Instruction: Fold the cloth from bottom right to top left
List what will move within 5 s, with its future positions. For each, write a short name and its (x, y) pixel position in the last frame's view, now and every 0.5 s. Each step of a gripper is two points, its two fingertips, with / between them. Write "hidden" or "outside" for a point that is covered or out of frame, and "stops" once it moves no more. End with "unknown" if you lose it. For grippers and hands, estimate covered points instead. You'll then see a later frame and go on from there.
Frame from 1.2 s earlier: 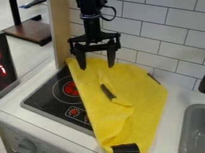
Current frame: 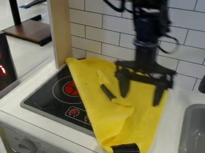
yellow cloth: (119, 98) (119, 98) (119, 98) (119, 98) (119, 99) (119, 99) (120, 100) (120, 100) (118, 95) (115, 89) (113, 85)
black robot gripper: (124, 97)/(155, 106) (140, 121)/(172, 137) (140, 138)/(171, 152) (130, 144)/(159, 152) (128, 148)/(154, 152) (128, 151)/(145, 152) (130, 152)/(137, 152) (132, 152)/(137, 152) (128, 127)/(133, 127) (121, 97)/(126, 98) (107, 79)/(111, 80)

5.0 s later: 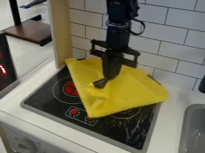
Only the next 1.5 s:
yellow cloth: (113, 85) (112, 83) stops
black robot gripper: (107, 79)/(111, 80) (95, 72)/(99, 73) (92, 74)/(96, 75) (87, 73)/(99, 78)

